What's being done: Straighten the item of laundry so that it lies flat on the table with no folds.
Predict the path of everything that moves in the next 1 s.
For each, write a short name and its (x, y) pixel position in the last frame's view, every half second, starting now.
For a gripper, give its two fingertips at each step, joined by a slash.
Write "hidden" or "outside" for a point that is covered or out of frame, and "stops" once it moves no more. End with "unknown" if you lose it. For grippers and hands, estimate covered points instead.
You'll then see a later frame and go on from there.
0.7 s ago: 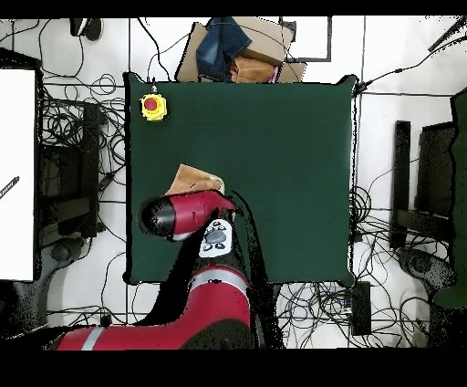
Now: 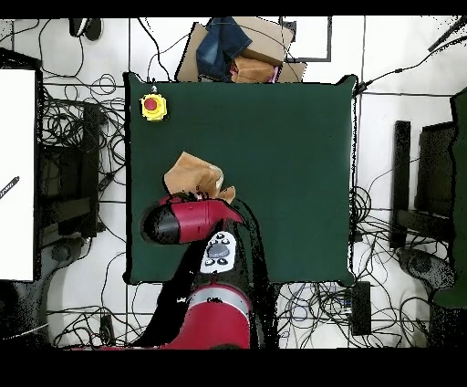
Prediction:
tan cloth garment: (198, 184) (198, 177) (199, 170)
gripper: (195, 197)/(195, 197) (195, 192)/(195, 192) (196, 186)/(197, 186)

